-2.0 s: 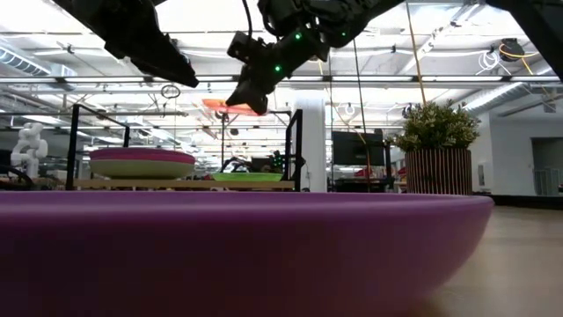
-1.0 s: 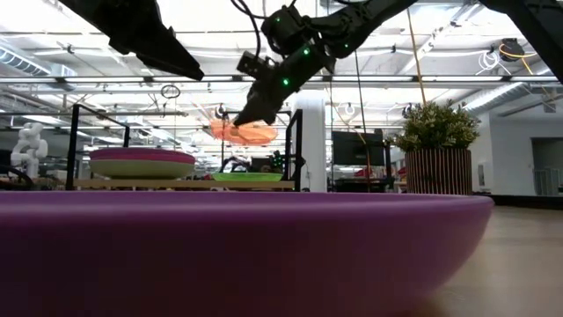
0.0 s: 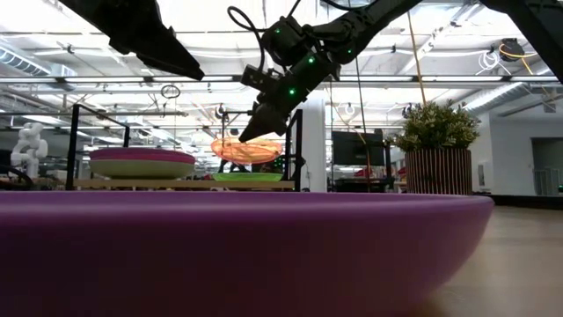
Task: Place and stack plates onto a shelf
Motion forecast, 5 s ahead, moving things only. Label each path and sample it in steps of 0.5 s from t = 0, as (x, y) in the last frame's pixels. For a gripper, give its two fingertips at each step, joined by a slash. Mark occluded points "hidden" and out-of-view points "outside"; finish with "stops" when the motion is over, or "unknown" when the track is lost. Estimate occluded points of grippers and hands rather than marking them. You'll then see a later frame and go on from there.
translucent orange plate: (246, 151) (246, 170) (247, 175) (247, 176) (247, 176) (247, 176) (247, 176) (247, 176) (247, 176) (247, 176) hidden
purple plate: (198, 254) (198, 254) (198, 254) (198, 254) (198, 254) (198, 254) (198, 254) (200, 254) (202, 254) (203, 240) (206, 189)
robot's left gripper: (203, 76)/(197, 68) (203, 76)/(197, 68) (203, 77)/(197, 68) (191, 75)/(181, 64) (122, 70)/(92, 41) outside outside outside (9, 150)/outside (33, 185)/outside (62, 226)/(19, 246)
robot's right gripper: (242, 139)/(242, 139) (242, 139)/(242, 138) (239, 134)/(240, 132) (271, 81)/(270, 81) (335, 56)/(332, 60) (368, 57)/(364, 61) (389, 33)/(382, 40) (364, 20)/(358, 25) (349, 38)/(344, 41) stops

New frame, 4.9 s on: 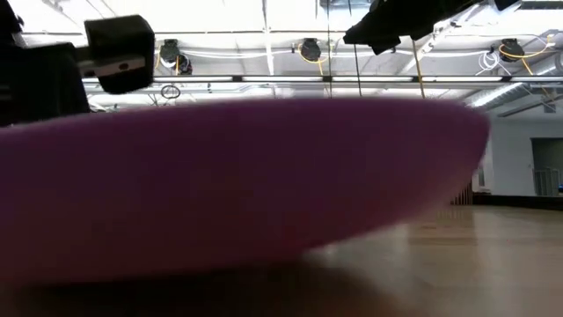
purple plate: (202, 187) (220, 200) (259, 49) (234, 31) (205, 77) (179, 110) (154, 131) (146, 140) (142, 144) stops
robot's left gripper: (54, 211)/(10, 229) (66, 226)/(35, 241) (140, 97)/(137, 99) (171, 25)/(169, 26) (179, 82)/(178, 82) (171, 110)/(170, 111) (158, 131)/(158, 132) (148, 143)/(148, 144) (148, 139)/(150, 144) (150, 130)/(154, 138) (125, 114)/(116, 110)
robot's right gripper: (350, 38)/(345, 41) (350, 37)/(345, 41) (352, 45)/(347, 49) (350, 54)/(346, 57) (350, 54)/(346, 57) (350, 53)/(346, 55) (350, 53)/(346, 55) (349, 53)/(345, 55) (349, 53)/(345, 56) (346, 45)/(342, 49) (346, 45)/(342, 49)

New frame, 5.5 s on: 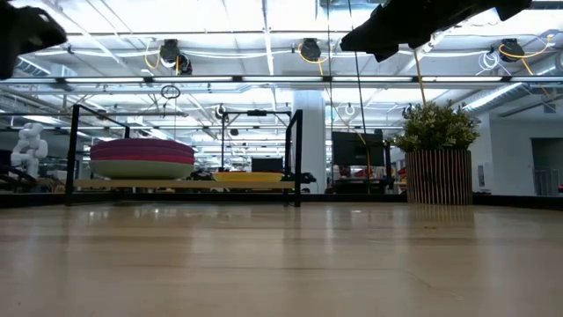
translucent pink plate: hidden hidden hidden hidden hidden hidden hidden hidden (26, 166) (137, 128) (231, 99)
robot's left gripper: (4, 75)/outside outside outside outside outside outside outside outside (30, 144)/(29, 144) (144, 95)/(144, 95) (200, 80)/(200, 80)
robot's right gripper: (345, 44)/(342, 48) (346, 44)/(342, 48) (346, 44)/(342, 48) (346, 45)/(342, 48) (346, 45)/(342, 49) (346, 45)/(342, 49) (346, 46)/(342, 49) (346, 46)/(342, 49) (346, 46)/(342, 49) (333, 51)/(332, 54) (305, 47)/(308, 50)

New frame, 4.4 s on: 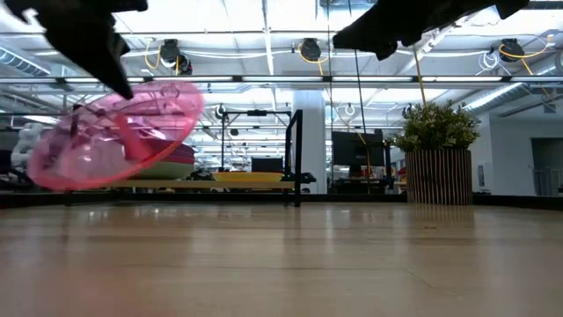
translucent pink plate: (116, 135) (222, 100) (242, 100) (247, 114) (250, 129) (250, 141) (246, 156) (247, 173) stops
robot's left gripper: (127, 100)/(127, 99) (193, 80)/(193, 80) (217, 82)/(217, 82) (214, 103)/(215, 103) (223, 119)/(223, 119) (218, 132)/(219, 132) (219, 135)/(220, 134) (220, 133)/(225, 132) (228, 69)/(231, 68) (212, 24)/(212, 24) (184, 30)/(184, 30)
robot's right gripper: (337, 41)/(335, 45) (311, 48)/(313, 51) (297, 48)/(301, 52) (298, 44)/(301, 44) (314, 15)/(316, 12) (316, 16)/(317, 13) (317, 19)/(318, 16) (317, 20)/(318, 17) (318, 26)/(319, 25) (323, 40)/(323, 40) (380, 52)/(380, 52)

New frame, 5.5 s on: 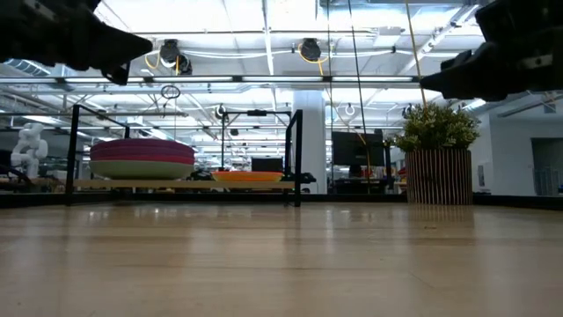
robot's left gripper: (150, 42)/(150, 42) (139, 55)/(139, 55) (123, 34)/(123, 34) (116, 37)/(116, 37) (116, 38)/(116, 38) (116, 34)/(116, 34) (116, 38)/(116, 38) (116, 46)/(116, 46) (119, 59)/(119, 59) (128, 73)/(127, 73) (130, 84)/(130, 84)
robot's right gripper: (422, 79)/(422, 79) (438, 87)/(438, 87) (444, 87)/(444, 87) (444, 82)/(444, 82) (462, 57)/(462, 57) (454, 75)/(454, 75) (445, 84)/(445, 84) stops

